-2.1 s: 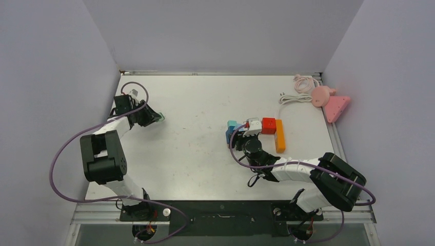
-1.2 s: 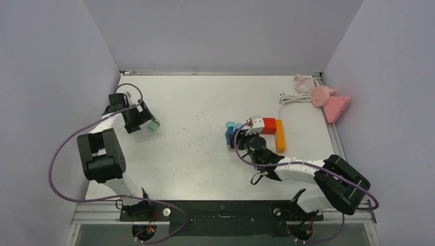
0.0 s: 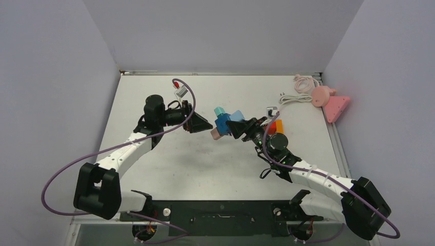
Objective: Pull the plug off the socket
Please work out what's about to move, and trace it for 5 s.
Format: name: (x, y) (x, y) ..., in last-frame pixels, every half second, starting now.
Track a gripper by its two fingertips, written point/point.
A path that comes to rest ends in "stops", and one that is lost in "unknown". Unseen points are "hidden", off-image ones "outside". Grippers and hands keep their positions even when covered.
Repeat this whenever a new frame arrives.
blue cube socket: (224, 124) (221, 122) (219, 125) (220, 128) (220, 130) (221, 135) (220, 139) stops
light blue plug: (237, 118) (235, 115) (231, 115) (228, 115) (229, 117) (229, 124) (228, 129) (226, 130) (226, 130) (227, 130) (227, 135)
teal plug: (220, 111) (216, 109) (211, 113) (207, 119) (208, 121) (210, 127) (208, 130) (208, 130) (208, 130) (210, 129) (213, 132)
pink plug: (216, 134) (214, 133) (211, 136) (215, 141) (215, 143) (215, 147) (211, 151) (209, 151) (208, 151) (210, 150) (212, 150)
white plug: hidden hidden hidden hidden hidden (229, 141) hidden hidden hidden hidden (224, 149)
robot's left gripper: (209, 122)/(213, 126) (215, 125)/(217, 129) (220, 127)/(219, 129) (219, 127)/(218, 128) (219, 130)/(219, 131) (219, 134)/(220, 133) (215, 137)/(218, 138) (214, 138)/(217, 140) (213, 137)/(216, 140) (212, 135)/(217, 139) (204, 132)/(215, 135)
robot's right gripper: (228, 121)/(235, 120) (227, 119)/(232, 117) (224, 121)/(229, 118) (224, 120)/(228, 117) (221, 121)/(228, 118) (231, 123)/(239, 121) (224, 128)/(229, 123) (224, 134)/(225, 132) (224, 134)/(223, 134) (224, 132)/(224, 131) (224, 140)/(226, 138)

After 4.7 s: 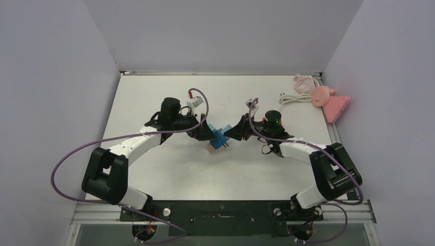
teal plug: (211, 128) (214, 134) (218, 131) (220, 129) stops
robot's left gripper: (209, 133)/(217, 137) (205, 130)/(215, 132) (214, 139)/(223, 137) (217, 141)/(225, 139) (219, 141)/(224, 139) (218, 139)/(223, 138) stops

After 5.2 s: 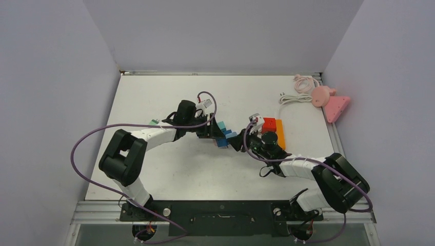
blue cube socket: (224, 138) (222, 139) (222, 139) (223, 140) (222, 140) (222, 141) (219, 137) (209, 133) (203, 127) (197, 120) (195, 117)
light blue plug: (232, 136) (230, 138) (230, 137) (231, 137) (230, 138) (230, 138) (230, 137) (237, 130) (230, 129) (222, 128) (217, 127)
teal plug: (221, 126) (220, 127) (220, 127) (220, 128) (219, 128) (220, 128) (216, 125) (205, 121) (197, 115) (189, 109) (186, 106)
pink plug: (217, 142) (216, 142) (215, 142) (216, 142) (215, 142) (215, 142) (212, 140) (201, 136) hidden hidden hidden
white plug: hidden hidden hidden hidden hidden hidden hidden (217, 134) (212, 125) (205, 116) (204, 111)
robot's left gripper: (218, 137)/(224, 137) (217, 138)/(223, 138) (217, 139)/(223, 138) (217, 139)/(224, 138) (216, 139)/(222, 139) (216, 140)/(222, 139) (213, 136)/(220, 135) (203, 132)/(210, 131) (185, 115)/(192, 114) (183, 116)/(190, 115) (185, 118)/(193, 118)
robot's right gripper: (228, 138)/(231, 137) (226, 141)/(229, 139) (226, 140)/(230, 138) (228, 140)/(231, 138) (225, 142)/(228, 140) (227, 141)/(230, 139) (226, 140)/(229, 138) (234, 133)/(238, 132) (221, 131)/(224, 130) (212, 128)/(217, 127) (215, 126)/(228, 123)

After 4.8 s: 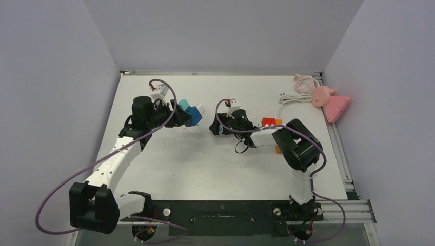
blue cube socket: (192, 116) (199, 119) (207, 122) (208, 122) (209, 125) (211, 127) (216, 134) (218, 137) (218, 138) (215, 139) (223, 147)
teal plug: (184, 105) (192, 107) (200, 109) (202, 109) (207, 110) (211, 113) (218, 120) (220, 123) (221, 124) (220, 126) (230, 137)
white plug: (201, 109) (210, 113) (219, 117) (221, 118) (222, 126) (225, 130) (230, 137) (231, 141) (232, 142) (226, 146) (231, 156)
robot's left gripper: (184, 116)/(191, 116) (190, 119)/(196, 121) (199, 119)/(202, 122) (201, 119)/(203, 123) (203, 119)/(204, 124) (206, 122)/(208, 126) (212, 128)/(213, 132) (214, 131)/(215, 134) (214, 131)/(215, 135) (212, 129)/(217, 134) (206, 128)/(215, 128)
robot's right gripper: (210, 127)/(222, 125) (226, 104)/(241, 100) (226, 114)/(234, 108) (219, 123)/(221, 118) (217, 123)/(217, 120) (218, 127)/(219, 121) (219, 125)/(220, 119) (220, 123)/(220, 119) (218, 125)/(218, 123) (218, 127)/(219, 125) (225, 139)/(229, 137)

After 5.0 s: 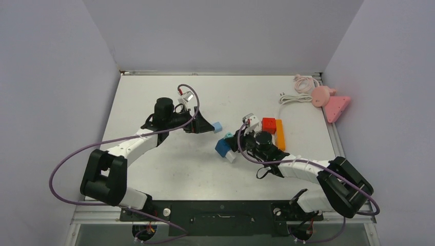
robot's left gripper: (206, 127)/(215, 128) (216, 142)/(223, 138) stops

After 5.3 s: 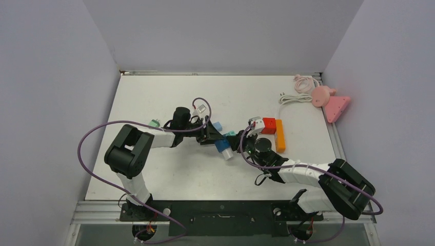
blue cube socket: (222, 144) (221, 145) (221, 145) (211, 131) (199, 118) (196, 119) (198, 121) (203, 121) (210, 124) (213, 128) (213, 128)
teal plug: (231, 135) (230, 137) (232, 135) (242, 128) (239, 127) (229, 132) stops
pink plug: hidden hidden hidden (213, 115) (208, 111) (206, 112) (208, 114) (213, 113) (221, 117) (226, 121) (227, 122)
white plug: (228, 154) (226, 155) (225, 156) (217, 141) (206, 129) (202, 130) (204, 132) (209, 133) (216, 137) (219, 141) (220, 142)
robot's left gripper: (219, 142)/(223, 139) (218, 141)/(223, 138) (216, 143)/(221, 140) (214, 140)/(219, 137) (188, 114)/(192, 111) (189, 118)/(194, 116) (192, 120)/(197, 119) (195, 116)/(199, 117) (204, 119)/(207, 123) (208, 122)/(210, 128) (209, 123)/(210, 130)
robot's right gripper: (228, 136)/(232, 135) (228, 135)/(231, 134) (229, 136)/(233, 134) (234, 130)/(238, 129) (234, 126)/(238, 126) (224, 130)/(228, 129) (219, 131)/(232, 130) (229, 115)/(240, 112) (228, 119)/(229, 112) (225, 122)/(225, 115) (224, 124)/(223, 121)

